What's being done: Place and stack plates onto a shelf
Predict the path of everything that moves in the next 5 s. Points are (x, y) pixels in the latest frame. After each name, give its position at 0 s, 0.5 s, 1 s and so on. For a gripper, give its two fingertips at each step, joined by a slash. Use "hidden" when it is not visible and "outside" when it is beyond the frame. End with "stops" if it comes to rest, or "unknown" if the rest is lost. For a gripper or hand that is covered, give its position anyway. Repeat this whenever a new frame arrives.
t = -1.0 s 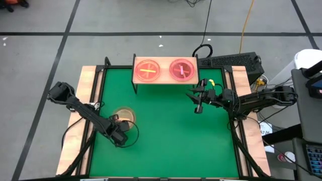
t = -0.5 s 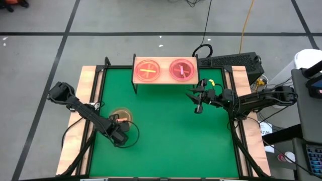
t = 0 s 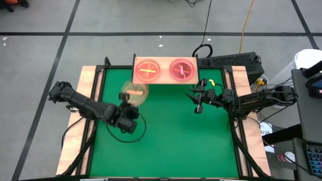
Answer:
translucent orange plate: (134, 93) (145, 72) (149, 66) (148, 69) stops
robot's left gripper: (132, 107)/(132, 107) (145, 81)/(145, 81) (145, 75)/(145, 75) (146, 76)/(146, 78) (145, 74)/(145, 76) (147, 75)/(147, 78) (136, 77)/(136, 78) (126, 87)/(126, 87) (117, 92)/(117, 92) (120, 97)/(120, 97) (126, 104)/(126, 104)
robot's right gripper: (185, 93)/(186, 89) (185, 93)/(186, 89) (185, 93)/(186, 89) (185, 93)/(186, 89) (185, 93)/(186, 89) (186, 93)/(186, 89) (192, 91)/(192, 88) (193, 90)/(194, 86) (206, 89)/(207, 86) (203, 92)/(203, 92) (202, 93)/(202, 93)

